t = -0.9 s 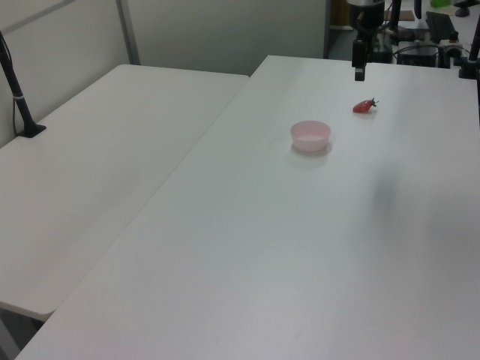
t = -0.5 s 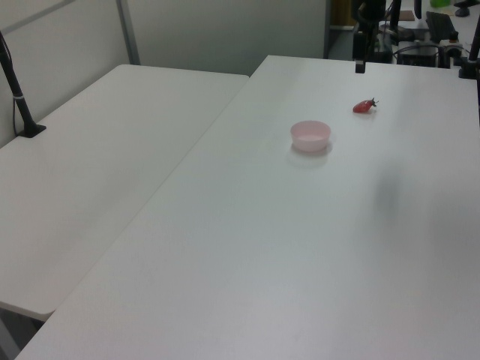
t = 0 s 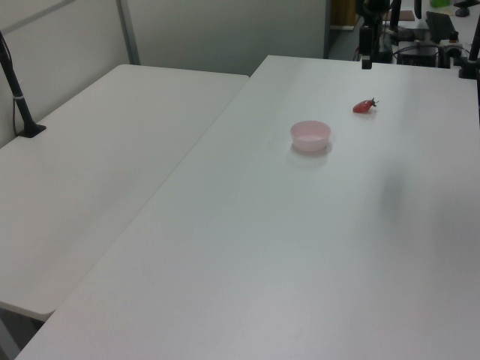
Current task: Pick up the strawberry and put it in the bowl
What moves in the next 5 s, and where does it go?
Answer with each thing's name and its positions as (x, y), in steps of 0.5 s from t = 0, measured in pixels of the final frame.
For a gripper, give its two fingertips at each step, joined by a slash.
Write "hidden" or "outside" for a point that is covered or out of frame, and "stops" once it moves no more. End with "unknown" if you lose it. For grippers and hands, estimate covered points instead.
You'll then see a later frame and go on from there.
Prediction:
red strawberry: (364, 106) (364, 106) (364, 106) (364, 106) (364, 106) (364, 106) (363, 106) (359, 101) (343, 88) (315, 97) (306, 126)
gripper: (373, 54)/(366, 68) (374, 52)/(367, 66) (377, 65)/(372, 80) (374, 87)/(369, 102) (368, 93)/(364, 109) (366, 103)/(364, 115) (364, 107)/(363, 115) (363, 106)/(361, 113) (346, 90)/(343, 95) (310, 99)/(308, 105) (314, 121)/(312, 130)

